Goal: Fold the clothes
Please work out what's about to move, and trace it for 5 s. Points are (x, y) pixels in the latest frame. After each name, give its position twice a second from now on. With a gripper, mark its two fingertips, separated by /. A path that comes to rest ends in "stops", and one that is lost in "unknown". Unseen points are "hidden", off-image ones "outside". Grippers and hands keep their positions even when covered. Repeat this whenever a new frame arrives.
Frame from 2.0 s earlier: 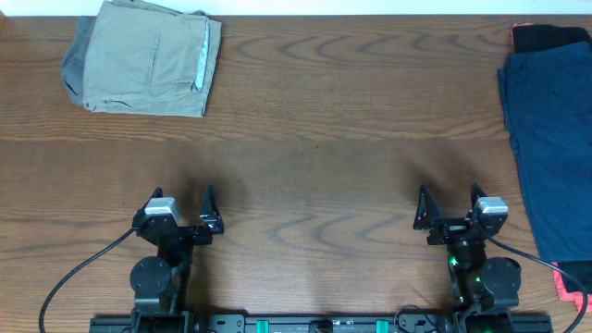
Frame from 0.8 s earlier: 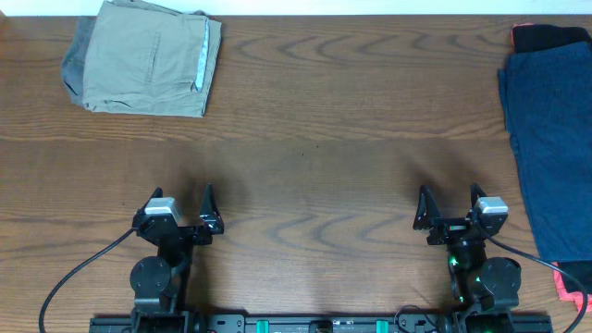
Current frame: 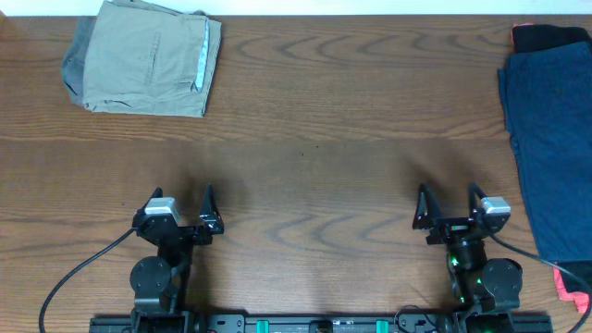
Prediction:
navy blue shorts: (561, 150) (561, 150) (561, 150) (561, 150) (561, 150) (561, 150) (561, 150) (561, 150) (562, 149) (565, 148) (538, 150)
robot's right gripper: (423, 185)/(466, 184) (407, 205)/(426, 182) (439, 131)/(487, 130) (473, 57)/(530, 58) (496, 73)/(545, 65) (491, 93)/(532, 84) (503, 95)/(528, 91) (515, 96)/(515, 96) (532, 80)/(532, 80) (557, 62)/(557, 62) (469, 45)/(469, 45)

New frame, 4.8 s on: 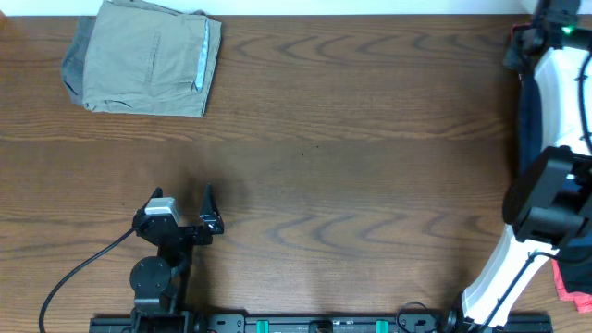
navy blue shorts: (566, 148) (496, 154) (426, 159) (356, 165) (353, 171) (350, 178) stops
robot's left gripper: (163, 188)/(210, 186) (163, 188)/(210, 186) (163, 188)/(210, 186) (163, 188)/(210, 186) (163, 188)/(210, 186) (163, 188)/(210, 186) (163, 188)/(210, 186) (163, 188)/(210, 186) (191, 187)/(229, 190) (189, 177)/(233, 177) (202, 165)/(243, 160)
robot's right gripper: (527, 56)/(527, 56) (365, 64)/(365, 64) (279, 150)/(279, 150) (280, 191)/(285, 187) (294, 182)/(307, 174) (429, 107)/(481, 109) (535, 110)/(582, 140) (549, 114)/outside stops

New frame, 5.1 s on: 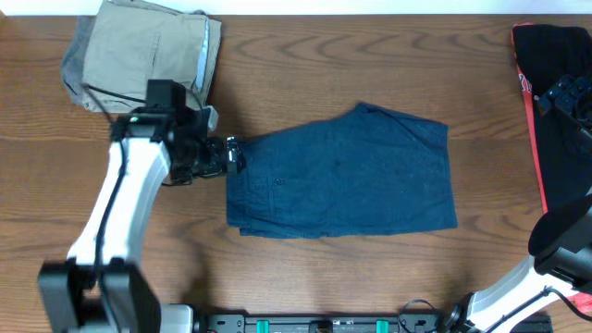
navy blue shorts: (350, 178) (350, 178) (350, 178) (350, 178) (363, 179) (343, 181) (311, 177) (288, 174) (302, 180) (316, 185) (319, 182)
robot's left gripper: (205, 171)/(245, 165) (217, 186)/(253, 180) (222, 190)/(257, 185) (239, 190)/(268, 183) (260, 201)/(264, 200) (232, 202)/(233, 202) (195, 158)/(196, 158) (245, 150)/(246, 151) (294, 161)/(295, 161) (323, 169)/(324, 170) (314, 183)/(339, 187)

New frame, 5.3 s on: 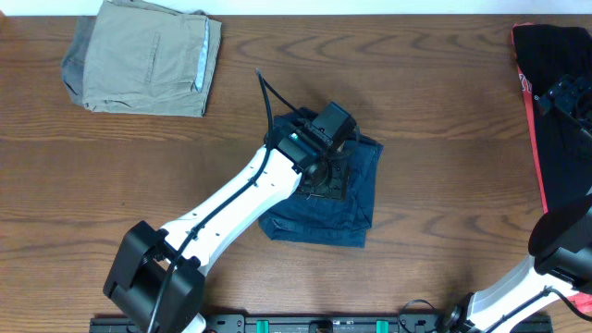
robot's left gripper: (317, 186)/(342, 191) (328, 196)/(329, 197) (354, 223)/(354, 223) (361, 239)/(362, 239) (353, 238)/(354, 238) (295, 193)/(296, 193) (280, 223)/(281, 223) (280, 231)/(281, 231) (282, 147)/(283, 147) (279, 139)/(280, 139) (265, 143)/(266, 143)

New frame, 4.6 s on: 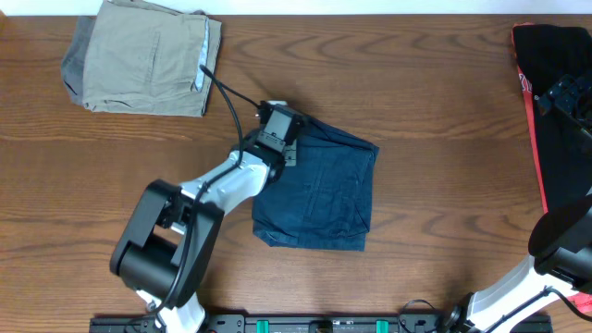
navy blue shorts: (315, 185) (315, 185) (315, 185) (311, 189) (306, 194) stops
robot's left gripper: (272, 141)/(273, 141) (263, 139)/(265, 139) (261, 203)/(262, 203) (265, 235)/(266, 235) (263, 226)/(264, 226) (296, 159)/(297, 159) (336, 163)/(336, 163) (340, 164)/(343, 164) (266, 159)/(306, 163) (188, 197)/(231, 186) (228, 202)/(264, 196)

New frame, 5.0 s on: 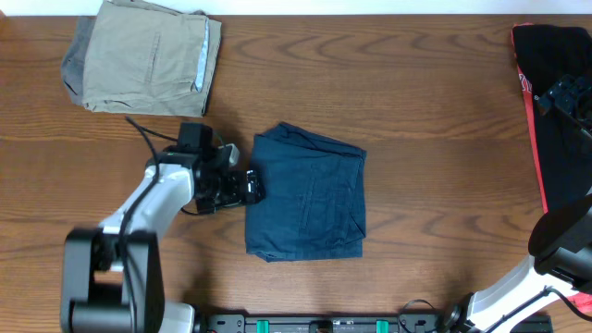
navy blue shorts: (306, 194) (307, 194) (265, 134) (225, 83) (193, 52) (186, 43) (183, 39) (180, 42) (173, 48) (162, 55) (161, 56)
robot's left gripper: (228, 202)/(264, 196) (260, 201)/(261, 201) (231, 142)/(232, 142) (186, 70)/(187, 70) (161, 36)/(162, 37) (154, 22)/(155, 22) (153, 18)/(154, 18) (139, 20)/(140, 20) (122, 37)/(123, 37) (82, 44)/(105, 36) (94, 53)/(116, 46)

